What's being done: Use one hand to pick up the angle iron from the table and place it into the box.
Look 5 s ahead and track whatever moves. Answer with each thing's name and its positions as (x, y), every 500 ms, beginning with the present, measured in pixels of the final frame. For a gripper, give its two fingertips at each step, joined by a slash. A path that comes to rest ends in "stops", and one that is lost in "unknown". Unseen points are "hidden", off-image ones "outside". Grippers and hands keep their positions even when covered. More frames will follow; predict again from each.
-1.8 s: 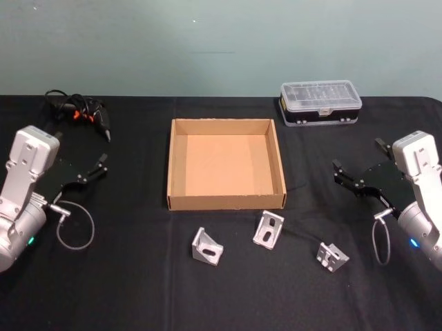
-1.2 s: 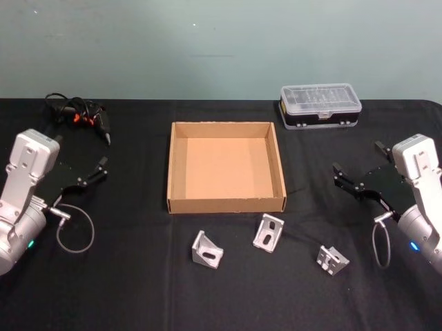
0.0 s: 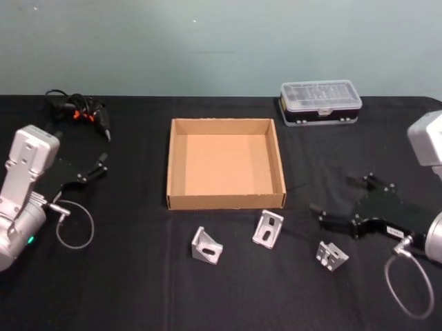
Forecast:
silver angle bracket: (332, 257) (332, 257) (332, 257) (332, 257) (332, 257) (332, 257) (332, 257) (332, 255) (327, 227) (296, 173) (268, 146)
robot's right gripper: (316, 213)/(350, 182) (323, 260)/(356, 231) (314, 268)/(345, 238) (307, 265)/(339, 236) (309, 269)/(341, 240) (310, 266)/(339, 240) (317, 259)/(331, 246) (324, 254)/(327, 251) (320, 229)/(323, 226) (290, 168)/(293, 165) (261, 138)/(264, 135)

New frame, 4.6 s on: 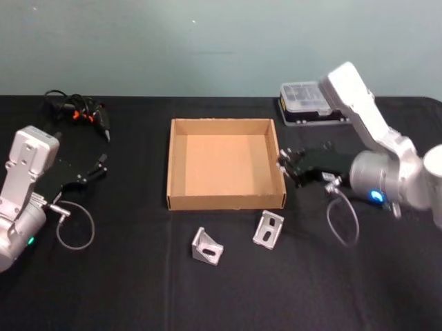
silver angle bracket: (290, 162) (262, 142) (245, 154) (242, 156) (240, 161) stops
robot's right gripper: (283, 161)/(286, 158) (256, 137)/(259, 135) (238, 149)/(241, 147) (235, 151)/(238, 149) (231, 153)/(240, 147) (224, 158)/(246, 142) (219, 158)/(248, 136) (236, 189)/(266, 163) (255, 233)/(282, 203) (258, 238)/(287, 212) (258, 236)/(288, 212)

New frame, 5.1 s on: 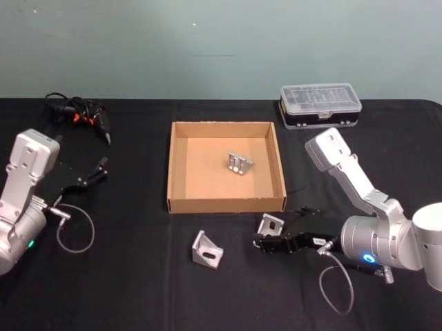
silver angle bracket: (269, 230) (269, 230) (269, 230) (268, 230) (266, 230) (261, 230) (253, 210) (241, 180) (224, 161) (207, 155) (207, 161)
robot's right gripper: (258, 236)/(287, 212) (254, 237)/(283, 214) (256, 238)/(285, 214) (258, 237)/(284, 215) (264, 231)/(278, 220) (271, 227)/(274, 225) (265, 212)/(268, 209) (250, 166)/(254, 164) (231, 152)/(235, 149) (213, 150)/(217, 148) (210, 152)/(213, 150)

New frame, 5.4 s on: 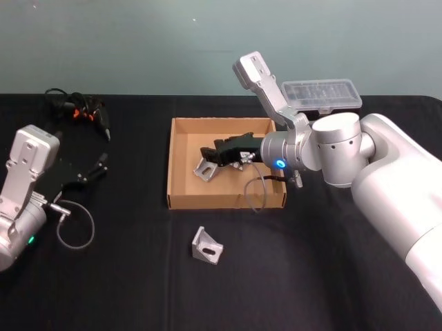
robot's right gripper: (205, 154)/(216, 147) (198, 158)/(222, 143) (199, 154)/(228, 134) (208, 166)/(238, 143) (208, 204)/(235, 173) (212, 222)/(232, 184) (199, 234)/(221, 197) (199, 244)/(220, 209) (189, 247)/(209, 211) (187, 253)/(207, 218) (185, 257)/(205, 222)

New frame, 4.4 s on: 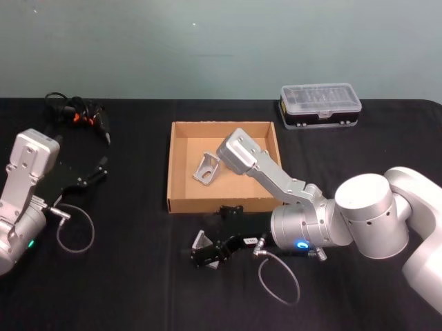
silver angle bracket: (207, 247) (207, 247) (207, 247) (207, 247) (206, 235) (206, 215) (213, 193) (224, 182) (230, 181) (227, 174) (231, 168)
robot's right gripper: (187, 252)/(207, 216) (186, 257)/(206, 222) (183, 257)/(203, 222) (185, 251)/(199, 227) (188, 247)/(197, 231) (185, 228)/(195, 212) (196, 179)/(207, 167) (208, 176)/(219, 165) (213, 174)/(225, 163) (209, 169)/(220, 158) (214, 163)/(226, 152)

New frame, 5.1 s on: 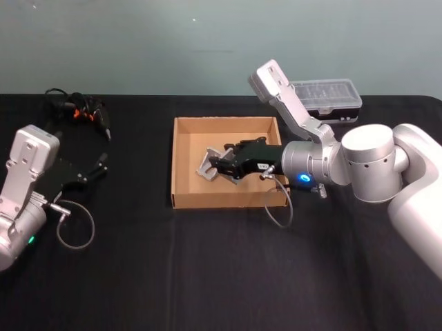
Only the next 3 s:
silver angle bracket: (232, 167) (235, 172) (235, 176) (235, 181) stops
robot's right gripper: (215, 163)/(227, 152) (218, 168)/(229, 157) (215, 169)/(231, 155) (210, 174)/(236, 151) (215, 157)/(244, 132) (248, 150)/(284, 126) (253, 149)/(290, 126)

